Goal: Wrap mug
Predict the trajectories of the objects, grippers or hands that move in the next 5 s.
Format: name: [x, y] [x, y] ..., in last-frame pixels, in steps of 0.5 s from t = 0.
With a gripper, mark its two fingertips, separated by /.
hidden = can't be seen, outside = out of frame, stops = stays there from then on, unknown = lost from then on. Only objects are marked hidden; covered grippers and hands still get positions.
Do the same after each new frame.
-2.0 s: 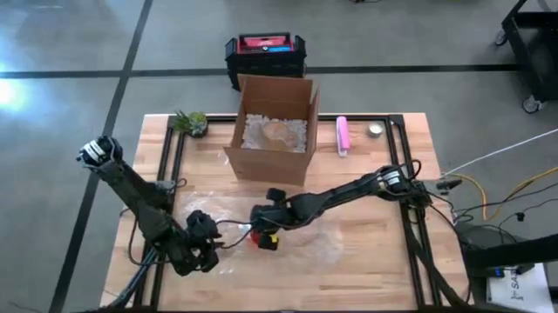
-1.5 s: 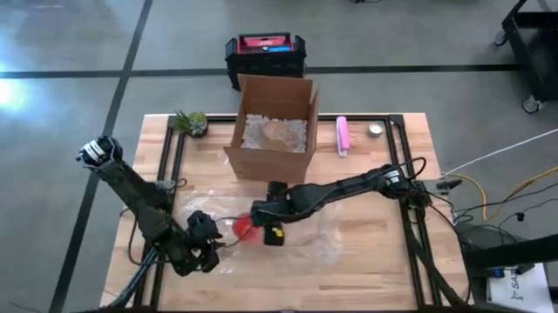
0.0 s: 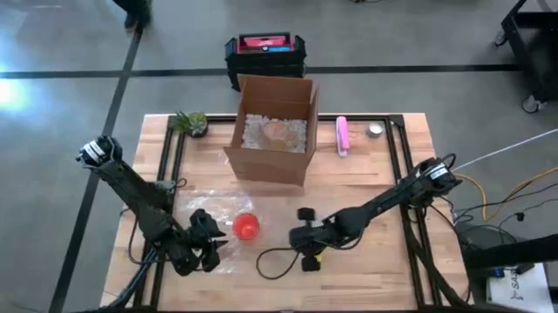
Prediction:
clear bubble wrap sheet: [256, 231] [235, 231] [224, 229] stops
left gripper: [226, 234]/[228, 242] [228, 235]/[229, 243] [231, 238]/[230, 244] [232, 238]/[233, 244] [238, 234]/[238, 243] [243, 227]/[242, 239] [244, 224]/[243, 237] [243, 227]/[242, 239] [240, 230]/[240, 240] [239, 226]/[241, 236] [244, 230]/[244, 237]
right gripper: [311, 237]/[311, 243] [266, 232]/[267, 238] [248, 223]/[248, 229] [246, 222]/[246, 227] [247, 223]/[247, 228] [247, 223]/[247, 228] [249, 219]/[249, 231] [247, 219]/[248, 234] [243, 222]/[245, 235] [245, 220]/[246, 233] [253, 213]/[252, 228]

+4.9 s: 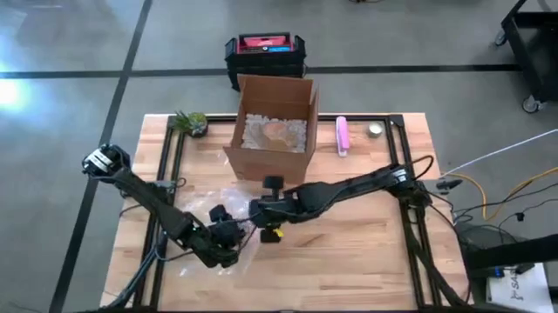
clear bubble wrap sheet: [221, 230] [221, 230] [220, 231] [220, 233] [220, 237] [219, 239] [219, 239] [220, 238] [220, 238] [222, 242] [223, 241]
right gripper: [255, 214]/[255, 230] [245, 209]/[243, 223] [242, 219]/[242, 229] [240, 226]/[241, 234] [243, 224]/[245, 235] [241, 226]/[243, 235] [242, 228]/[244, 236] [245, 229]/[247, 238] [243, 232]/[245, 240] [243, 232]/[245, 241] [250, 233]/[252, 243]

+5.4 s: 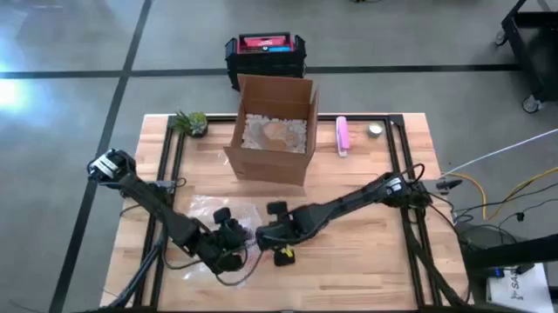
left gripper: [249, 232]/[250, 239] [253, 235]/[254, 240] [254, 237]/[255, 243] [253, 237]/[254, 243] [251, 236]/[252, 243] [249, 236]/[250, 243] [249, 235]/[251, 242] [249, 235]/[251, 242] [248, 234]/[250, 241] [245, 233]/[246, 240] [236, 228]/[239, 237]
right gripper: [259, 233]/[262, 245] [259, 244]/[261, 253] [255, 238]/[256, 246] [252, 238]/[254, 246] [250, 239]/[252, 248] [248, 241]/[250, 249] [247, 243]/[249, 251] [246, 245]/[248, 252] [245, 244]/[247, 252] [244, 242]/[246, 251] [244, 240]/[247, 250]

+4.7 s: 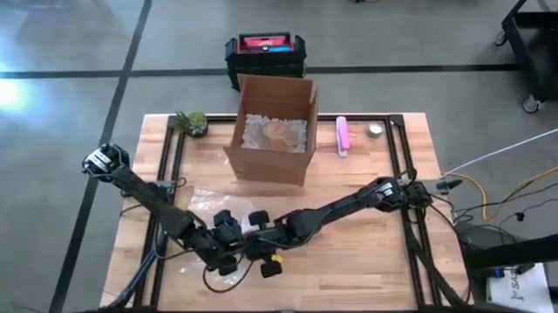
clear bubble wrap sheet: [222, 237] [222, 238] [222, 239] [223, 239] [224, 239] [229, 238] [235, 237] [247, 240] [247, 241] [246, 243] [243, 244]
left gripper: [243, 232]/[245, 240] [232, 226]/[236, 235] [220, 219]/[226, 230] [203, 215]/[211, 232] [197, 217]/[204, 234] [213, 224]/[216, 234] [234, 231]/[232, 235] [255, 244]/[254, 248] [255, 243]/[254, 247] [249, 241]/[249, 247] [222, 232]/[224, 246]
right gripper: [243, 242]/[246, 250] [245, 239]/[248, 250] [247, 235]/[251, 250] [261, 240]/[264, 254] [271, 244]/[272, 258] [269, 245]/[269, 258] [263, 247]/[264, 258] [263, 246]/[264, 257] [257, 241]/[258, 253] [253, 237]/[253, 250] [251, 237]/[252, 250]

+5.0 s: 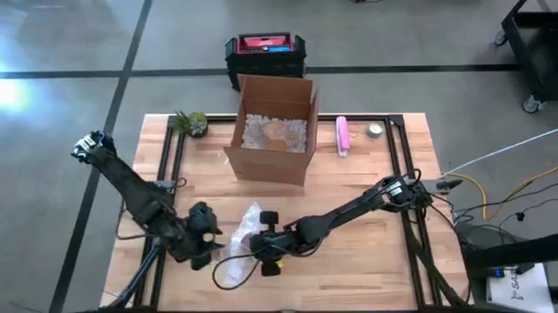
left gripper: [222, 232]/[224, 246] [233, 234]/[234, 248] [243, 237]/[244, 250] [249, 238]/[249, 251] [250, 238]/[250, 250] [250, 238]/[250, 248] [250, 238]/[250, 248] [250, 238]/[250, 248] [245, 236]/[245, 250] [249, 234]/[249, 247] [249, 232]/[250, 243]

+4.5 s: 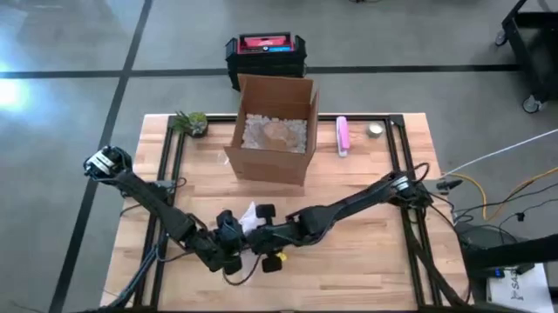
left gripper: [249, 234]/[249, 247] [249, 232]/[250, 243] [249, 230]/[250, 240] [249, 228]/[250, 237] [250, 230]/[251, 239] [251, 233]/[251, 241] [248, 235]/[247, 246] [250, 240]/[248, 254] stops

